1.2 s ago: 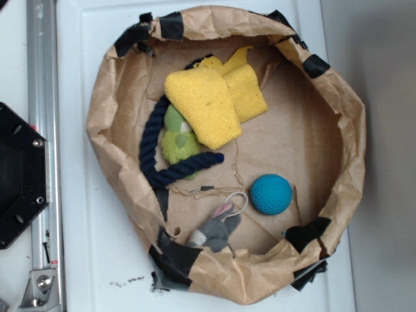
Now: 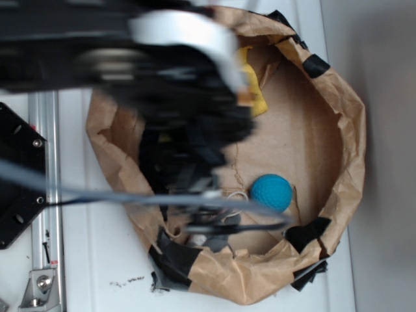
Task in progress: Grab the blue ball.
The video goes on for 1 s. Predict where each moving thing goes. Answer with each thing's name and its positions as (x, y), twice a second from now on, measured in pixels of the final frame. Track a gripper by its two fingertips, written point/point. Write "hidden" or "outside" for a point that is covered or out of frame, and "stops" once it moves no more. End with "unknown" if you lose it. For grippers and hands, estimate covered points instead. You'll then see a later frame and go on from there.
blue ball: (271, 194) (270, 203) hidden
robot's right gripper: (202, 85)/(204, 164) (284, 119)/(269, 179) (295, 178)/(276, 226)

